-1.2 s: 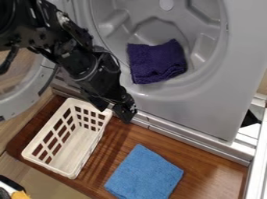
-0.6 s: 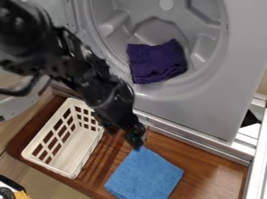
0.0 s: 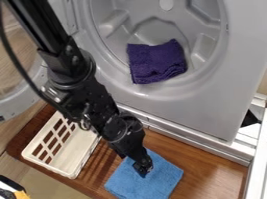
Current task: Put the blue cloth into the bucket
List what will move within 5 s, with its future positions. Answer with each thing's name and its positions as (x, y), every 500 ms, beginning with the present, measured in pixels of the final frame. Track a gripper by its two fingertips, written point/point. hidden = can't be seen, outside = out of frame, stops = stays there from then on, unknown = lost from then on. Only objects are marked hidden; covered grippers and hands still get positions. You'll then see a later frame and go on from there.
blue cloth: (144, 177) (145, 177) (145, 179) (146, 181) (143, 165) (114, 145) (82, 133) (72, 137) (68, 148) (65, 151) (65, 151)
black robot gripper: (121, 157)/(143, 176) (131, 167)/(151, 184) (136, 170)/(151, 180) (142, 174)/(152, 177) (141, 154)/(150, 154) (112, 130)/(120, 129) (79, 119)/(86, 116) (67, 127)/(74, 123) (63, 137)/(76, 138) (59, 131)/(85, 140) (64, 120)/(90, 130)

